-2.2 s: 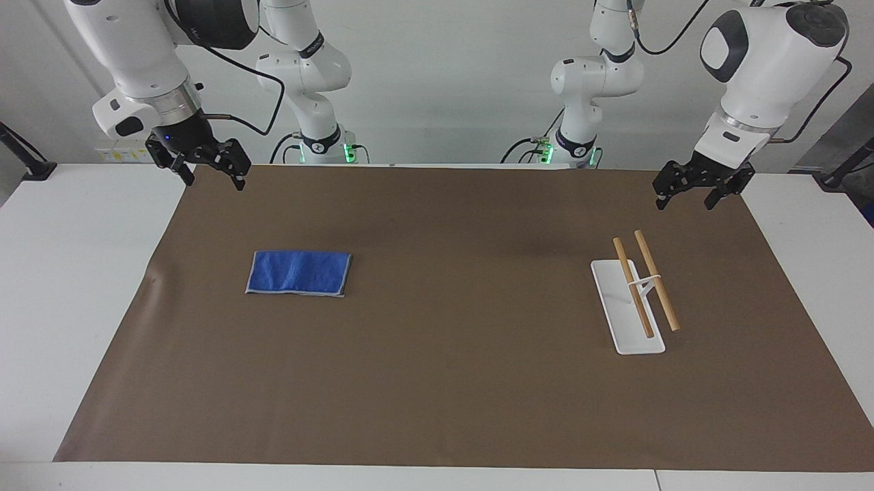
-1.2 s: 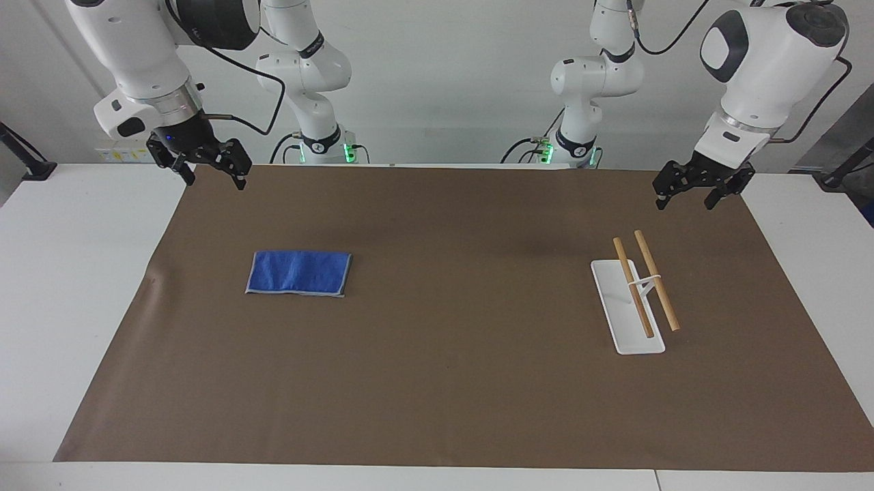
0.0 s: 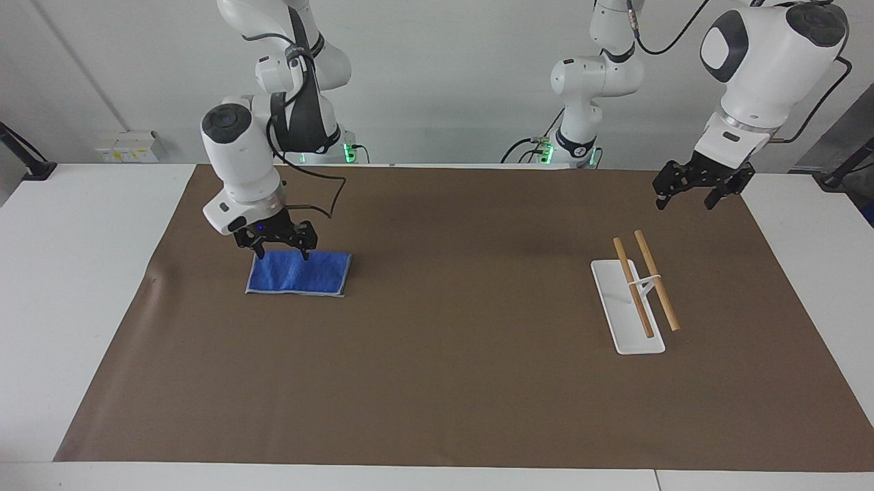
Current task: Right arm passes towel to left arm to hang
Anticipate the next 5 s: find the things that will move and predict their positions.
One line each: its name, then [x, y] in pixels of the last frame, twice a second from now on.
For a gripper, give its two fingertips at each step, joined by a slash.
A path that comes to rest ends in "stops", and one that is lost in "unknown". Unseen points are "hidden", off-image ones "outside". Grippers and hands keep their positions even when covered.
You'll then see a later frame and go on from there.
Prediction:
blue towel: [298, 273] [298, 273] [299, 274] [302, 279] [310, 285] [327, 285] [377, 274] [419, 265] [464, 256] [497, 248] [521, 237]
robot's left gripper: [663, 206]/[708, 205] [663, 206]/[708, 205] [663, 206]/[708, 205] [663, 206]/[708, 205] [663, 206]/[708, 205] [663, 206]/[708, 205] [663, 206]/[708, 205] [660, 205]/[705, 205] [640, 206]/[677, 202] [607, 231]/[620, 216] [575, 244]/[575, 226]
robot's right gripper: [264, 257]/[305, 258] [277, 276]/[313, 277] [277, 276]/[312, 277] [293, 280]/[303, 280] [296, 281]/[298, 281] [315, 277]/[316, 277] [367, 269]/[369, 269] [403, 260]/[403, 259] [448, 252]/[448, 252] [484, 244]/[485, 244] [507, 233]/[507, 233]

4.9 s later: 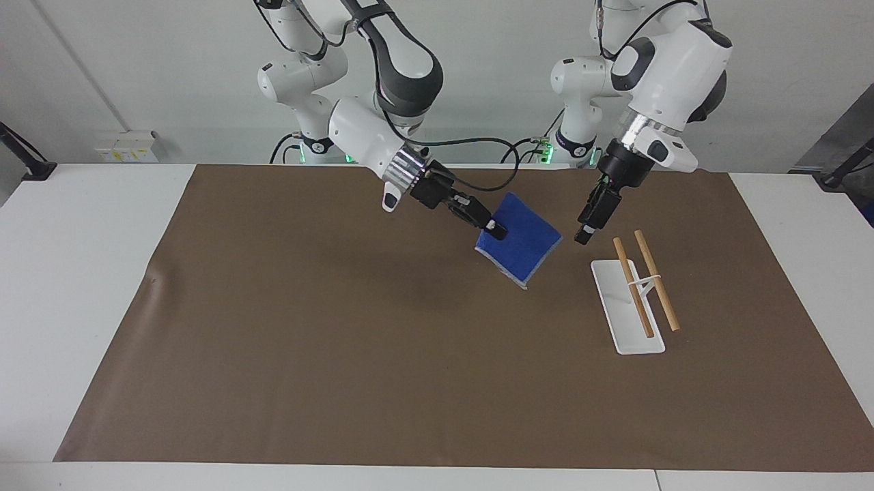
blue towel: [519, 239] [527, 233] [534, 229] [539, 228] [582, 249] [615, 260] [632, 272] [653, 280] [652, 280] [644, 282] [637, 285]
robot's left gripper: [582, 241]/[584, 223] [562, 247]/[561, 231] [555, 248]/[554, 239] [553, 245]/[553, 245] [588, 254]/[588, 253] [635, 263]/[635, 262] [648, 272]/[648, 272] [699, 281]/[699, 281] [697, 280]/[696, 280] [683, 279]/[682, 277] [704, 283]/[689, 262]
robot's right gripper: [503, 235]/[503, 235] [513, 229]/[513, 229] [520, 225]/[520, 225] [521, 224]/[522, 224] [518, 229]/[521, 229] [444, 267]/[465, 262] [362, 294]/[398, 289] [273, 280]/[316, 279] [235, 228]/[280, 230] [190, 184]/[235, 189] [197, 182]/[241, 187]

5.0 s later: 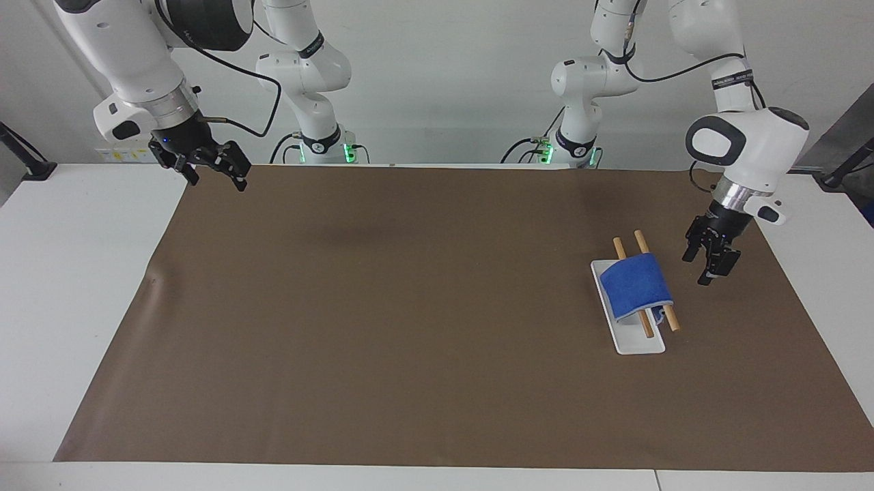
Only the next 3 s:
robot's left gripper: [705, 282]/[690, 261] [723, 269]/[712, 248] [740, 228]/[739, 206] [697, 209]/[714, 192] [685, 198]/[718, 192] [684, 196]/[724, 192] [679, 192]/[725, 189]

